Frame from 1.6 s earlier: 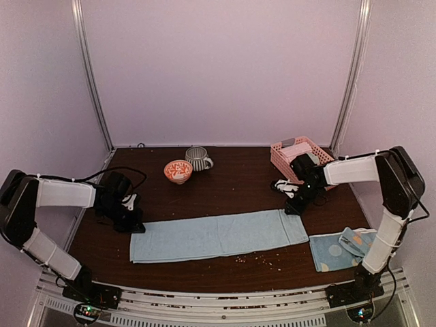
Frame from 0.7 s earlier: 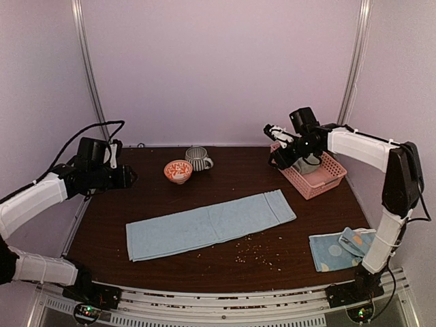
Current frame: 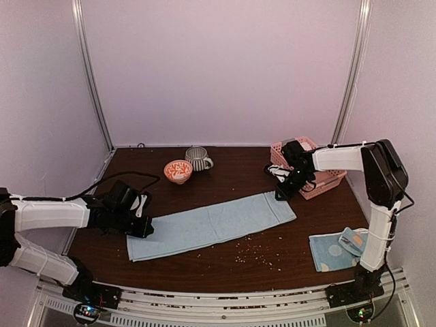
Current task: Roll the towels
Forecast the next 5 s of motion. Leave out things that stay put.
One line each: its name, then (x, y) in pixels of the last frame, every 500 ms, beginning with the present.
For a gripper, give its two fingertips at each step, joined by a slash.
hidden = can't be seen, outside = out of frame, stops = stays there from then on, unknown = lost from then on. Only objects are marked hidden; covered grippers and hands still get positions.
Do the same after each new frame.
light blue towel: (211, 225) (210, 222) (208, 220) (208, 219) (207, 219) (207, 219) (207, 218) (208, 218) (206, 218) (202, 220) (200, 221)
robot's left gripper: (152, 231)/(152, 231) (148, 234)/(148, 234) (148, 221)/(150, 221) (146, 221)/(149, 221) (144, 222)/(147, 222) (144, 225)/(146, 225) (144, 229)/(147, 229) (145, 233)/(147, 233) (148, 234)/(150, 234) (150, 234)/(153, 234) (154, 233)/(156, 233)
robot's right gripper: (276, 198)/(280, 195) (270, 187)/(276, 182) (276, 186)/(285, 180) (274, 190)/(282, 186) (271, 192)/(278, 187) (273, 189)/(274, 189) (284, 163)/(284, 163) (258, 181)/(258, 180) (230, 197)/(230, 197) (201, 201)/(202, 201) (186, 211)/(186, 211)

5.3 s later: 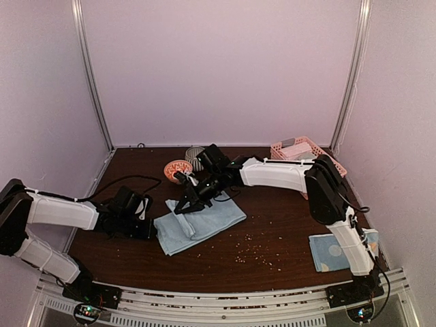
light blue towel: (198, 221) (196, 221) (195, 221) (193, 221) (192, 221) (192, 221) (193, 222) (203, 218) (208, 226) (208, 227) (223, 227)
robot's left gripper: (154, 232)/(157, 232) (154, 233)/(156, 233) (153, 233)/(155, 234) (152, 234)/(154, 234) (143, 224)/(146, 224) (159, 216)/(162, 216) (170, 223)/(172, 223) (168, 223)/(171, 223) (164, 208)/(167, 208) (176, 205)/(178, 206) (209, 205)/(210, 205)
robot's right gripper: (176, 213)/(177, 213) (165, 222)/(166, 222) (164, 229)/(165, 229) (161, 222)/(162, 222) (164, 219)/(168, 219) (205, 181)/(208, 179) (210, 194)/(213, 192) (227, 193)/(230, 191) (254, 218)/(258, 214) (255, 192)/(258, 189) (269, 178)/(272, 175)

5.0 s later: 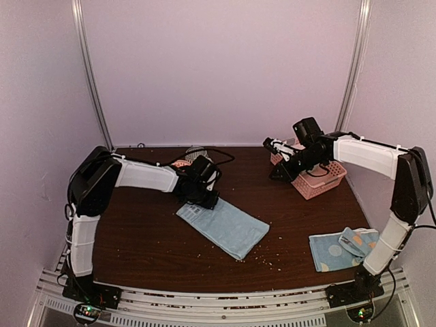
light blue towel: (224, 228) (226, 228) (227, 229) (228, 230) (223, 232) (225, 229) (230, 225) (232, 223) stops
robot's left gripper: (213, 204)/(214, 204) (243, 200)/(246, 202) (249, 258)/(249, 258) (236, 266)/(236, 266) (199, 232)/(210, 246) (185, 222)/(189, 224) (228, 242)/(228, 242) (225, 226)/(233, 237) (225, 246)/(227, 259) (226, 249)/(227, 260) (224, 251)/(226, 262)
robot's right gripper: (270, 177)/(273, 174) (279, 177)/(283, 174) (277, 185)/(279, 183) (275, 189)/(277, 187) (259, 168)/(270, 156) (227, 210)/(229, 208) (235, 204)/(238, 203) (240, 202)/(245, 199) (257, 205)/(261, 200) (257, 211)/(261, 206) (269, 190)/(273, 183)

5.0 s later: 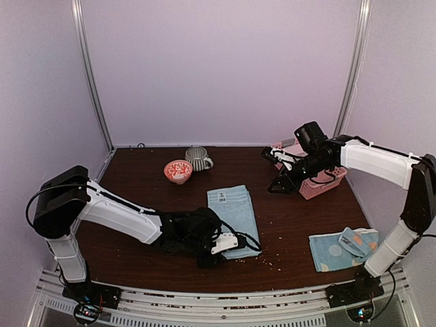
light blue towel: (234, 222) (235, 223) (239, 227) (240, 229) (240, 229) (240, 230) (241, 230) (244, 229) stops
robot's left gripper: (224, 251)/(226, 262) (228, 257)/(228, 258) (237, 259)/(237, 260) (240, 261)/(240, 261) (241, 262)/(241, 262) (238, 262)/(239, 262) (236, 258)/(236, 258) (219, 253)/(222, 254) (245, 248)/(246, 261) (240, 253)/(240, 263) (241, 258)/(241, 261)
robot's right gripper: (269, 190)/(273, 183) (274, 201)/(278, 194) (280, 241)/(279, 230) (264, 265)/(260, 252) (261, 258)/(258, 246) (260, 255)/(260, 254) (260, 255)/(260, 255) (258, 257)/(258, 257) (260, 257)/(260, 257) (260, 257)/(260, 257) (263, 238)/(264, 236)

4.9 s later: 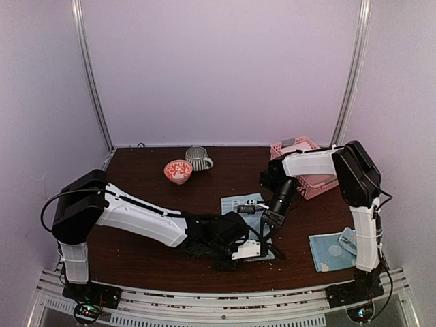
light blue towel: (247, 228) (241, 232) (238, 237) (240, 240) (240, 241) (240, 242) (241, 240) (243, 238) (245, 238) (245, 241) (244, 244)
robot's left gripper: (241, 258)/(241, 261) (240, 263)/(240, 265) (240, 270)/(240, 272) (242, 270)/(243, 270) (244, 272)/(244, 272) (244, 272)/(245, 272) (219, 239)/(225, 248) (250, 252)/(253, 265) (244, 266)/(244, 267) (247, 271)/(247, 273) (244, 268)/(245, 269)
robot's right gripper: (263, 242)/(263, 241) (253, 231)/(255, 229) (261, 203)/(262, 200) (285, 209)/(282, 198) (269, 268)/(265, 257) (259, 270)/(256, 263) (256, 264)/(255, 263) (258, 265)/(258, 264) (259, 264)/(259, 263) (264, 204)/(263, 199) (290, 155)/(295, 143)

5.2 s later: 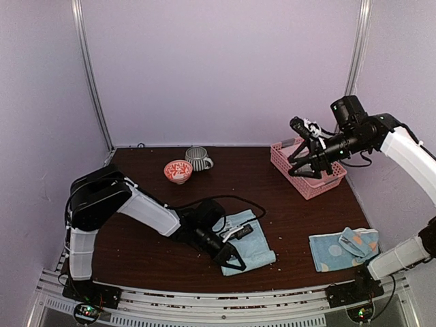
robot's left gripper: (243, 268)/(244, 269) (242, 268)/(243, 268) (242, 268)/(243, 268) (225, 252)/(231, 256) (217, 232)/(223, 246) (235, 259)/(236, 274) (238, 264)/(238, 267) (239, 266)/(239, 269) (242, 268)/(242, 270) (245, 263)/(245, 263) (243, 261)/(244, 261)
robot's right gripper: (289, 173)/(289, 161) (272, 266)/(267, 246) (257, 266)/(254, 255) (252, 270)/(251, 267) (250, 266)/(250, 266) (252, 267)/(252, 267) (257, 264)/(254, 261) (255, 243)/(256, 241) (248, 233)/(249, 229) (281, 170)/(279, 160) (276, 252)/(270, 236)

